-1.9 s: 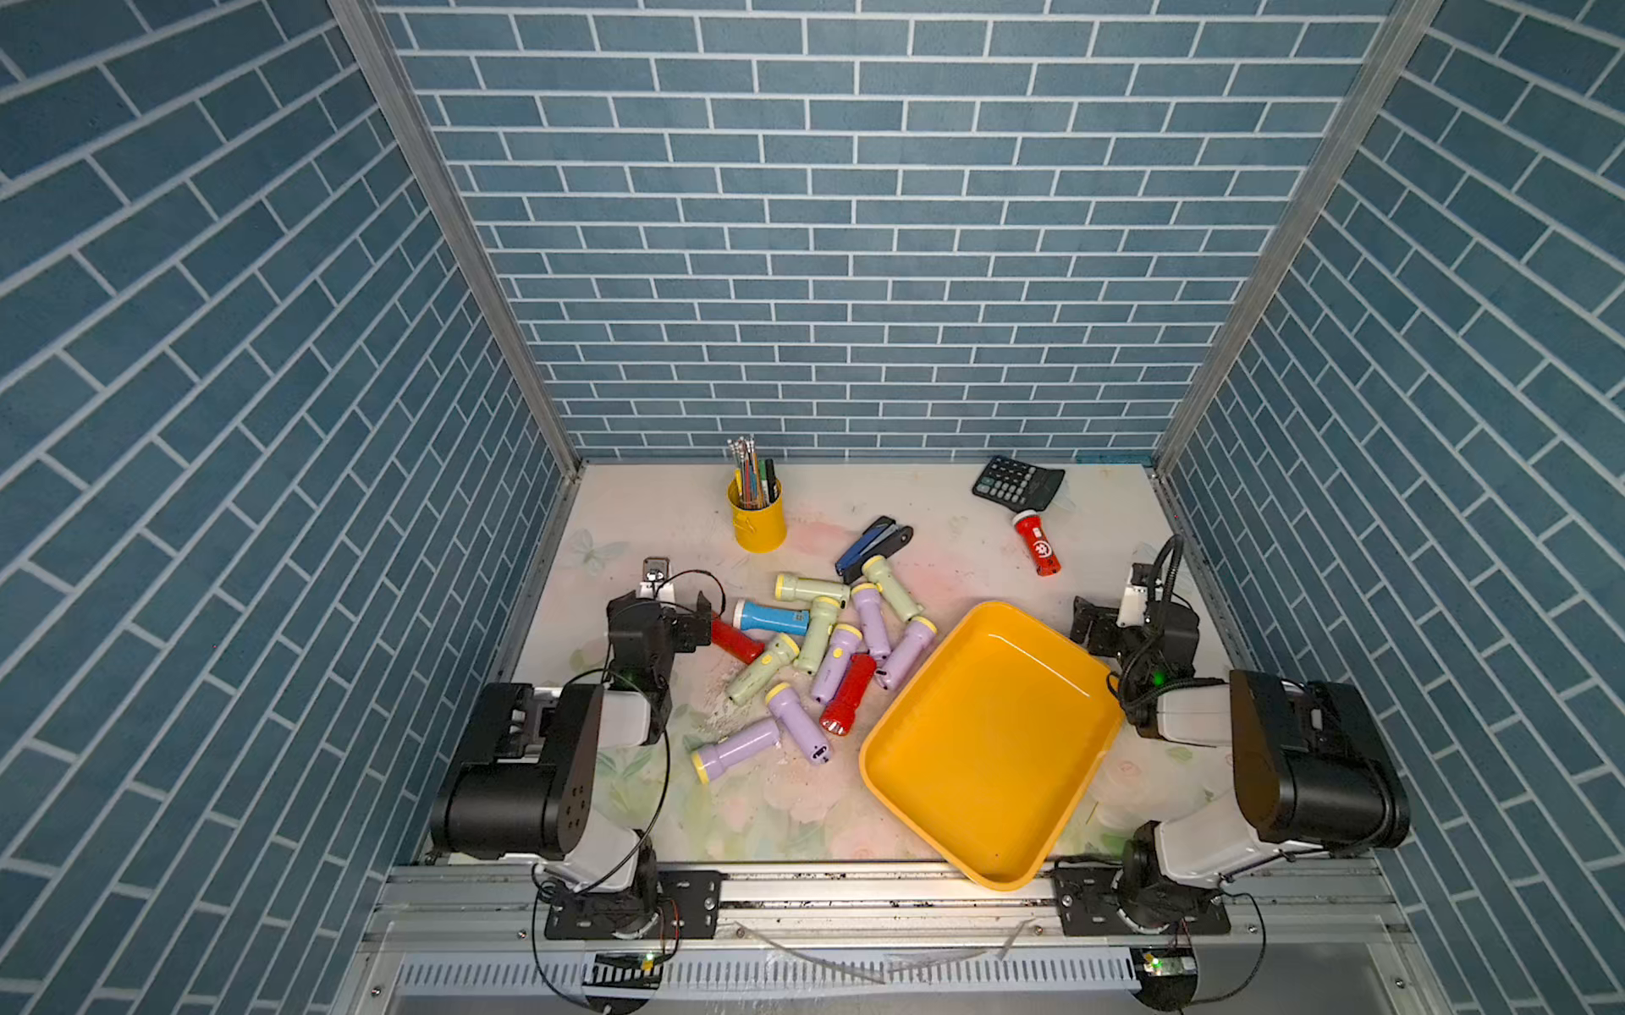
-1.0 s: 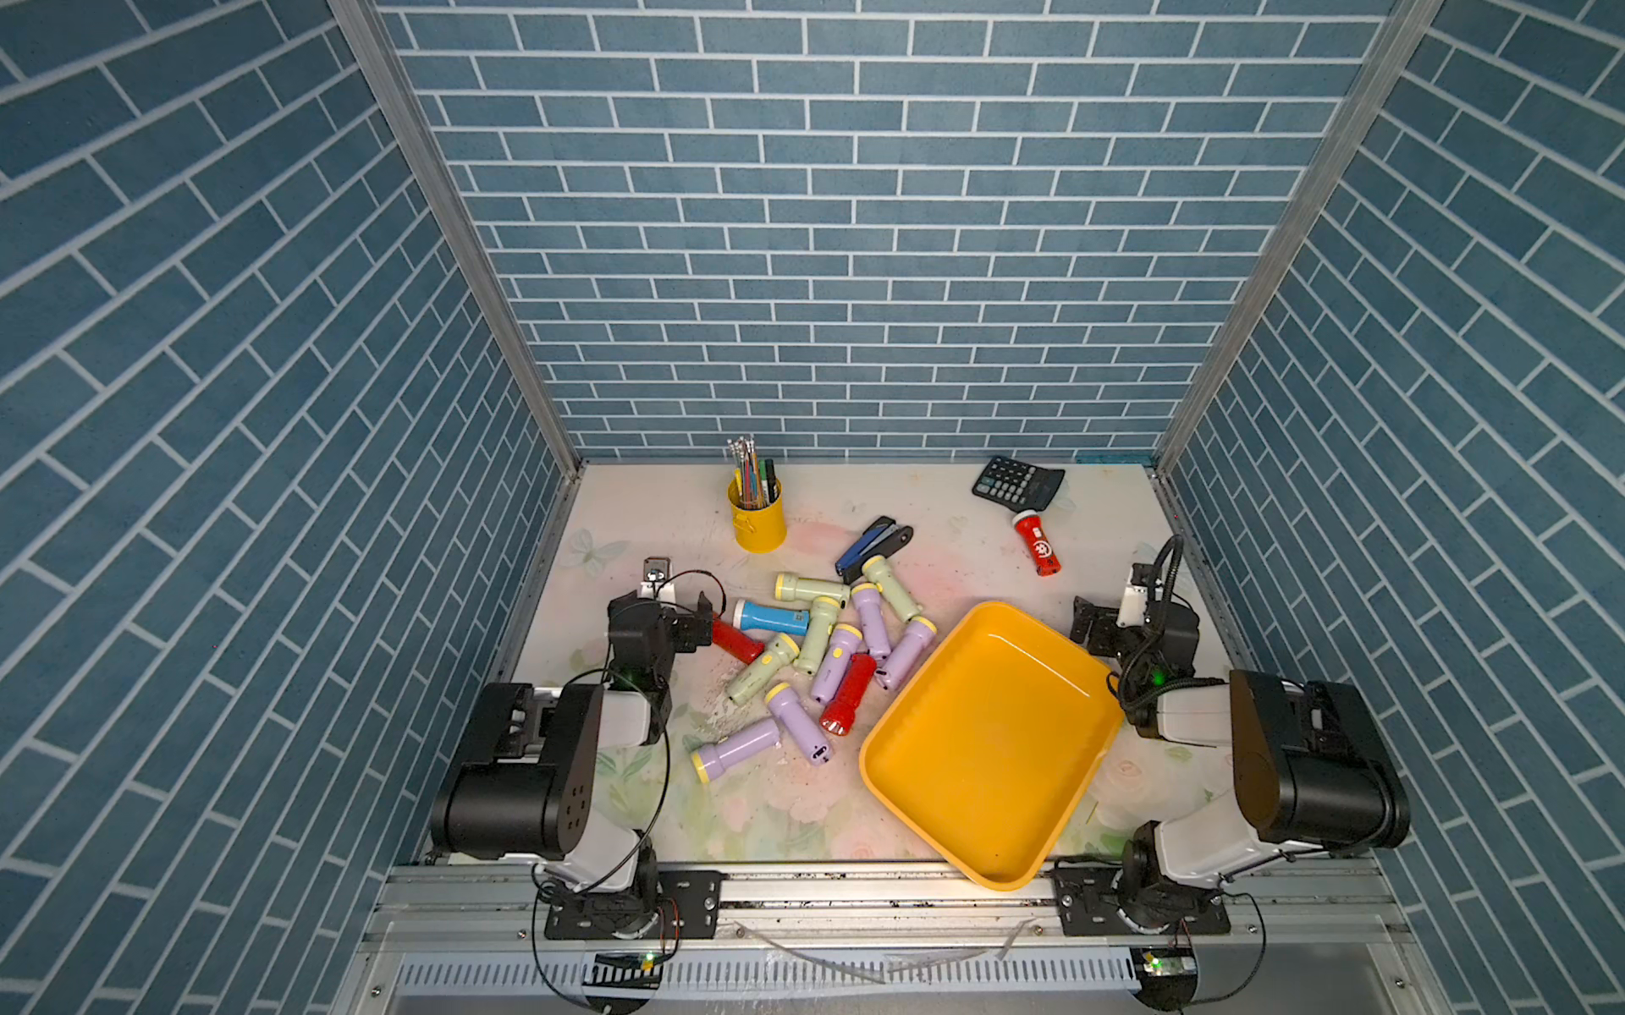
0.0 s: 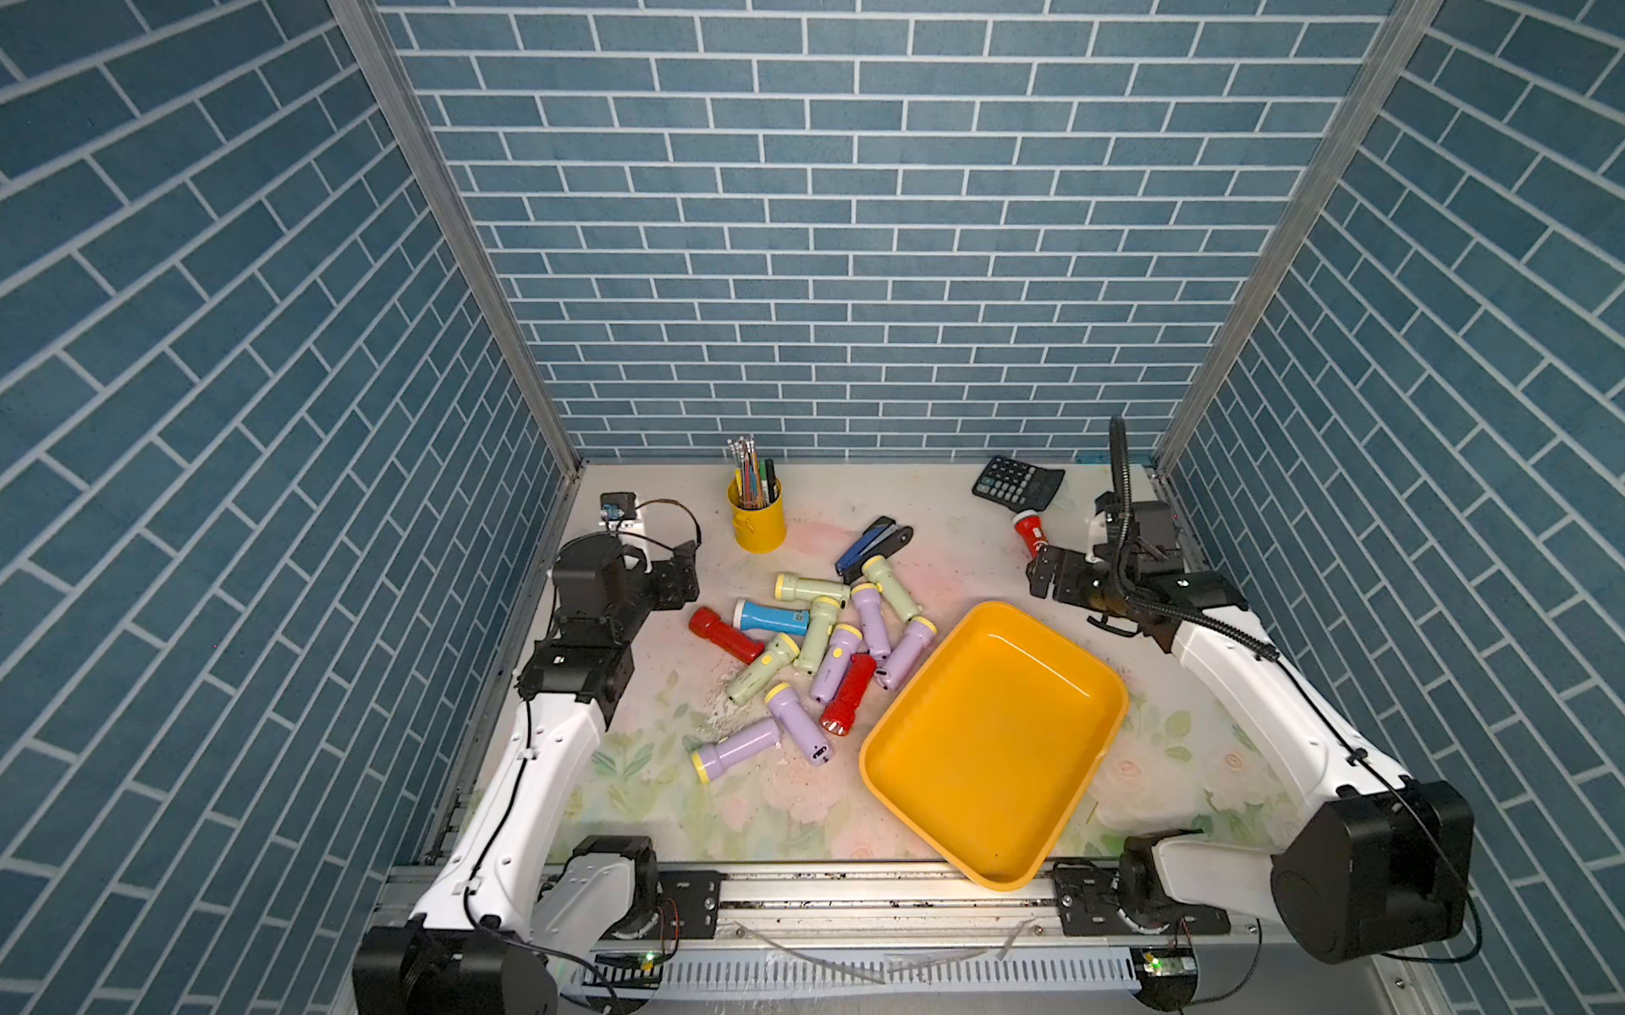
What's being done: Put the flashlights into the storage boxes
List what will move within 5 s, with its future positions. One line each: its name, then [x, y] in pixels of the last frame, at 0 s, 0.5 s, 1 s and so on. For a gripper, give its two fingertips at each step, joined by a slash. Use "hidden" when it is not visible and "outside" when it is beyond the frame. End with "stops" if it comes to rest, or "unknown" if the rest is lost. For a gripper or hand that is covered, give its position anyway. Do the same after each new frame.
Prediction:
yellow storage box: [993, 741] [993, 741] [993, 741] [998, 742] [1011, 745] [1014, 744] [1027, 730] [1037, 706] [1041, 685] stops
left gripper: [696, 594]/[693, 551] [743, 635]/[746, 597] [772, 661]/[777, 625] [770, 662]/[776, 626] [766, 660]/[773, 623] [766, 660]/[772, 622] [765, 660]/[772, 622] [763, 660]/[771, 622] [764, 660]/[769, 622] [795, 640]/[803, 604] [827, 621]/[838, 587]
right gripper: [1031, 594]/[1036, 556] [961, 632]/[969, 594] [927, 661]/[925, 628] [939, 669]/[921, 646] [937, 668]/[925, 651] [935, 666]/[927, 650] [938, 663]/[930, 648] [941, 657]/[928, 644] [945, 637]/[932, 617] [985, 604]/[968, 586] [1025, 571]/[1004, 556]

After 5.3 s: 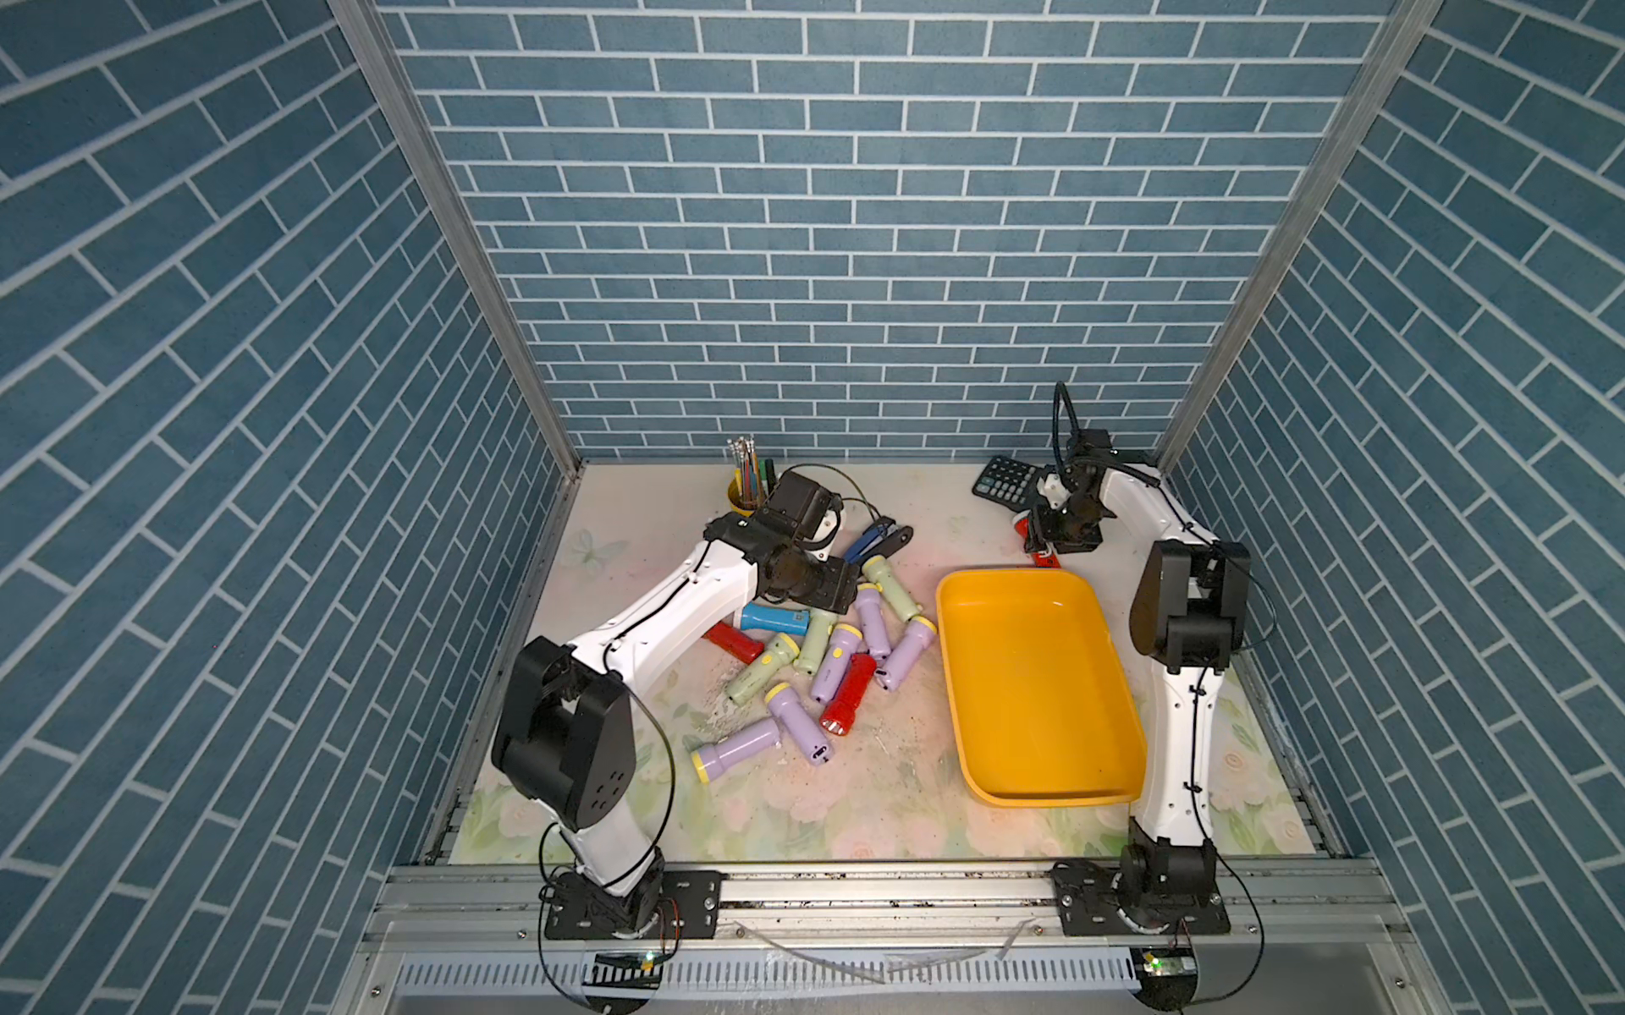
red flashlight with white logo: [1036, 543] [1039, 541] [1043, 538] [1054, 515] [1008, 577] [969, 628] stops
left gripper: [845, 609]/[858, 576] [848, 603]/[860, 570] [850, 597]/[863, 564] [849, 606]/[861, 571] [848, 622]/[861, 587] [848, 632]/[861, 596] [848, 632]/[861, 596] [846, 632]/[859, 596] [833, 642]/[846, 604] [806, 641]/[814, 605] [775, 638]/[777, 604]
right gripper: [1049, 551]/[1026, 538] [1050, 548]/[1028, 537] [1051, 546]/[1030, 536] [1058, 528]/[1040, 517] [1012, 589]/[995, 576] [975, 638]/[957, 625] [971, 639]/[950, 626] [972, 638]/[947, 623] [968, 623]/[951, 607] [945, 605]/[926, 600] [917, 587]/[893, 595]

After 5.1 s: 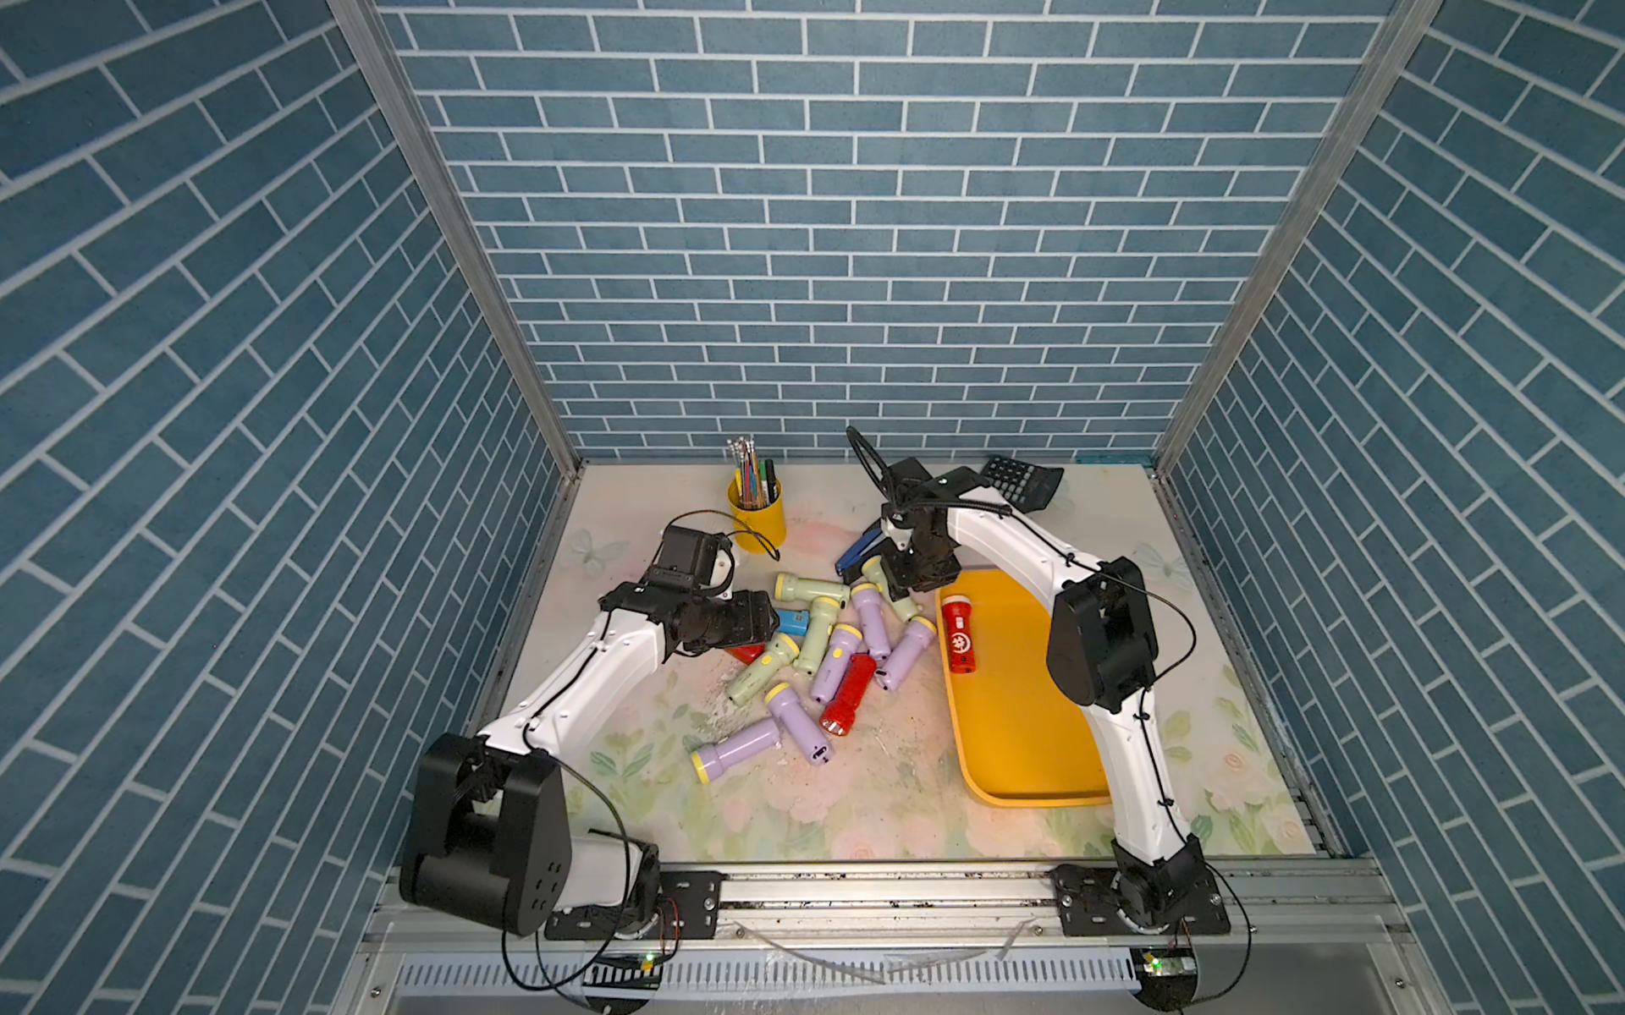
green flashlight: [891, 589] [891, 589] [891, 589] [891, 589] [900, 580] [912, 568] [957, 566] [1000, 593] [995, 623] stops
left gripper: [769, 637]/[769, 604] [772, 637]/[769, 604] [768, 640]/[768, 608] [767, 642]/[767, 609] [770, 638]/[770, 604] [774, 633]/[774, 598] [817, 622]/[823, 586] [865, 615]/[875, 582] [880, 612]/[890, 579] stops
right gripper: [911, 584]/[886, 594] [905, 588]/[882, 600] [904, 589]/[881, 601] [904, 589]/[881, 601] [913, 582]/[889, 595] [924, 573]/[899, 588] [968, 578]/[944, 584] [1011, 610]/[985, 605] [1005, 639]/[980, 635] stops

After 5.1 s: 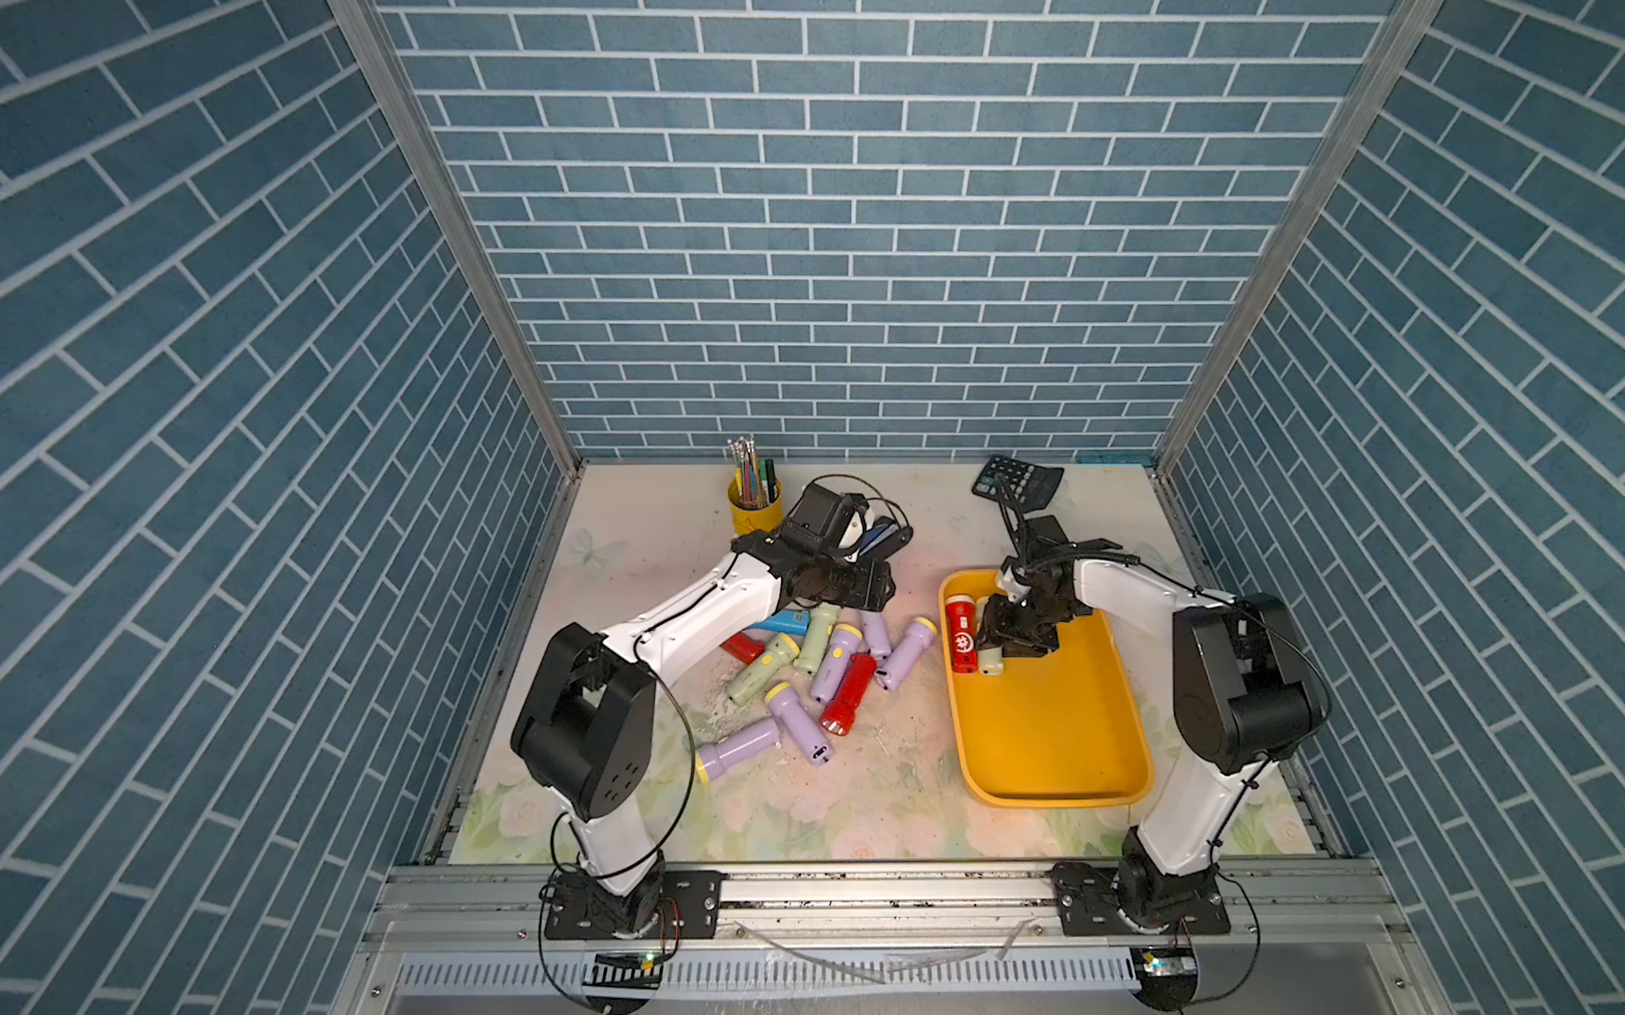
left gripper: [884, 609]/[894, 576] [881, 611]/[892, 578] [876, 618]/[886, 585] [871, 624]/[881, 591] [861, 642]/[871, 606] [830, 670]/[845, 634] [800, 667]/[810, 632] [795, 662]/[800, 629] [792, 652]/[797, 622] stops
right gripper: [1003, 645]/[978, 642] [1005, 647]/[975, 642] [1009, 644]/[978, 637] [1008, 637]/[978, 632] [985, 629]/[965, 619] [962, 645]/[939, 637] [924, 629]/[899, 627] [894, 617]/[863, 617] stops

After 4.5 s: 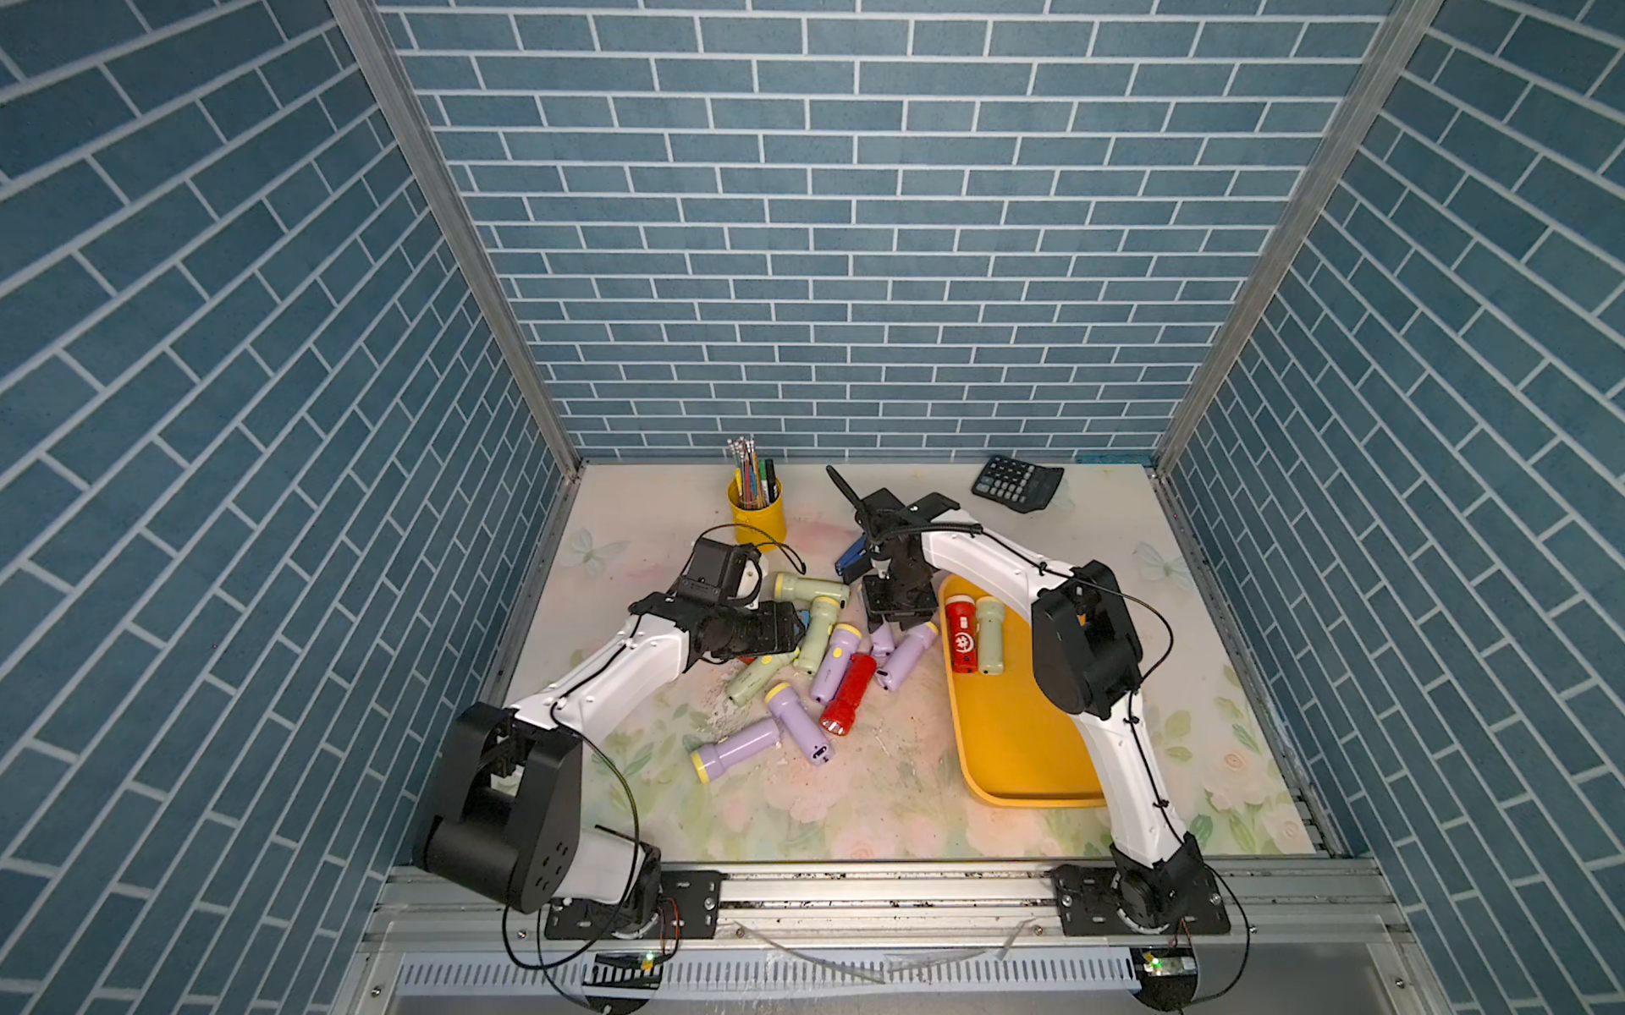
purple flashlight: [876, 622] [878, 622] [883, 598] [914, 590] [985, 607] [1013, 625] stops
left gripper: [790, 650]/[797, 619] [790, 645]/[797, 617] [790, 643]/[797, 613] [808, 639]/[816, 608] [853, 632]/[862, 600] [882, 619]/[892, 586] [893, 605]/[903, 572] [896, 599]/[906, 566] [896, 599]/[906, 566] [896, 601]/[906, 568] [886, 612]/[896, 577]
right gripper: [891, 622]/[866, 627] [891, 622]/[866, 627] [896, 606]/[871, 609] [926, 605]/[900, 604] [994, 626]/[966, 619] [1024, 640]/[994, 633] [1032, 645]/[1003, 638] [1034, 648]/[1006, 639] [1035, 646]/[1003, 633] [1040, 636]/[1009, 626] [1026, 624]/[999, 614]

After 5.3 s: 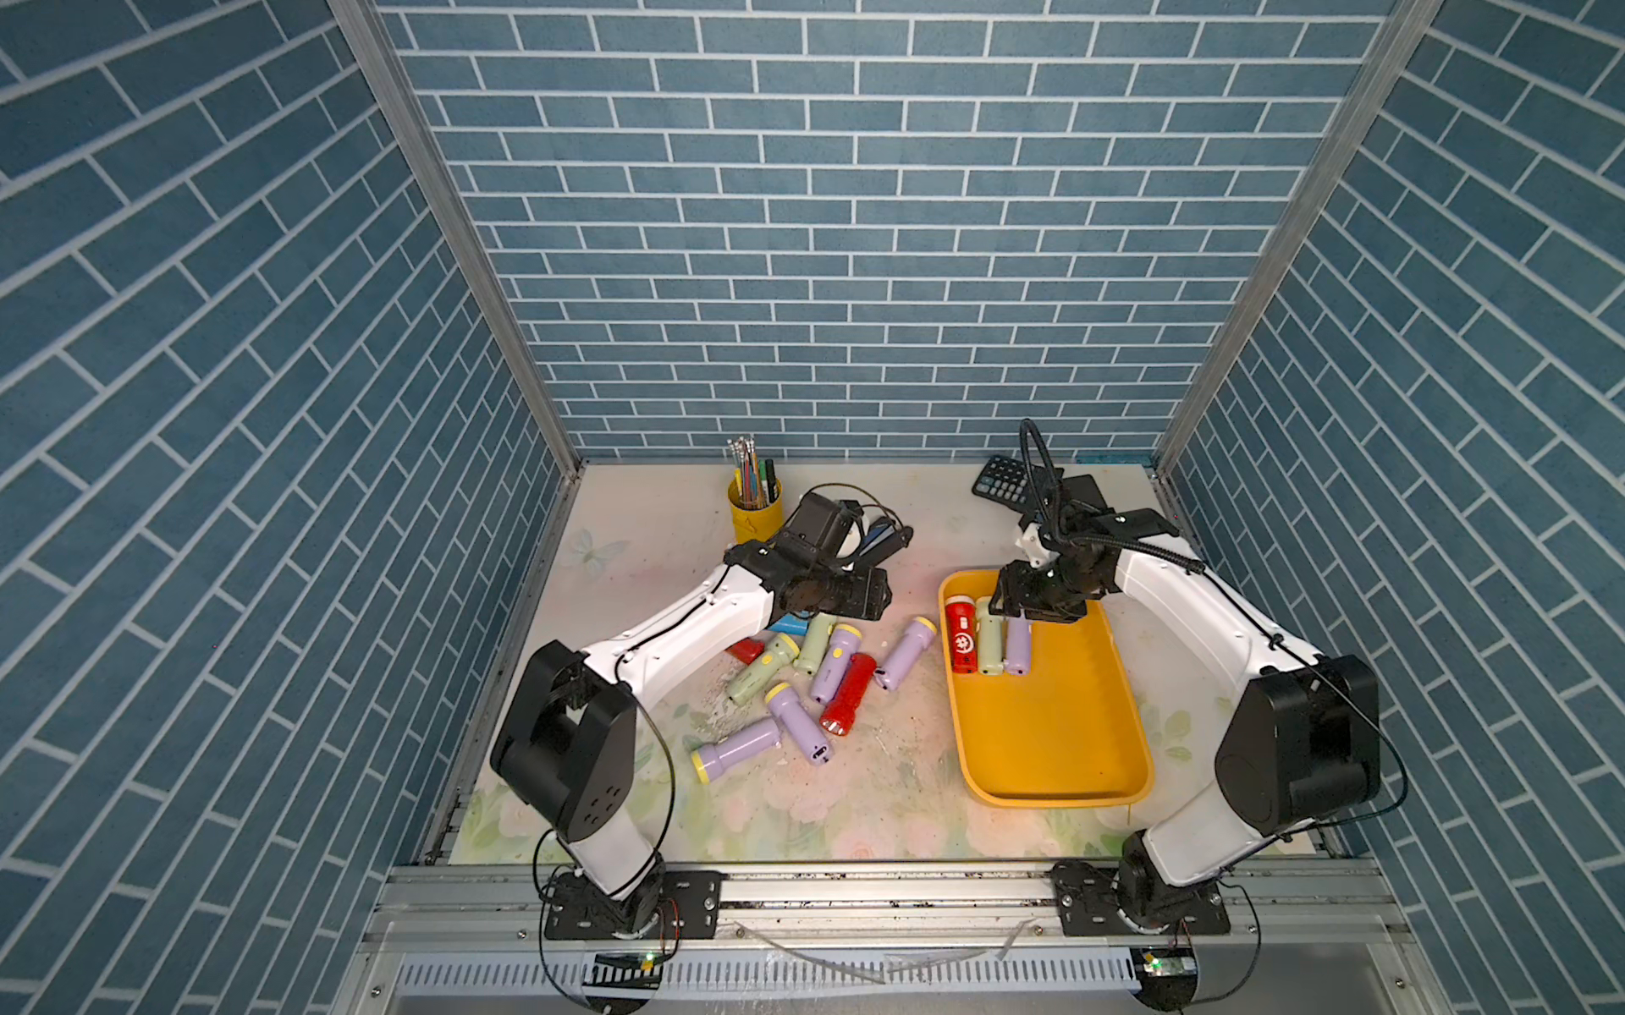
purple flashlight: [906, 652] [906, 652] [906, 652] [906, 652] [906, 652] [906, 652] [902, 648] [897, 643] [920, 602] [950, 588] [955, 586]
left gripper: [878, 619]/[889, 584] [848, 655]/[858, 617] [868, 665]/[870, 626] [887, 676]/[882, 636] [902, 680]/[889, 644] [909, 675]/[891, 650] [903, 672]/[885, 650] [898, 668]/[880, 650] [929, 638]/[902, 617] [958, 628]/[932, 609] [962, 627]/[937, 609]
right gripper: [1016, 617]/[990, 606] [970, 619]/[947, 609] [988, 627]/[962, 613] [1005, 635]/[976, 617] [1019, 643]/[989, 623] [1028, 652]/[1000, 632] [1025, 644]/[996, 621] [1021, 636]/[991, 611] [988, 624]/[959, 590] [968, 619]/[941, 590] [965, 619]/[939, 591]

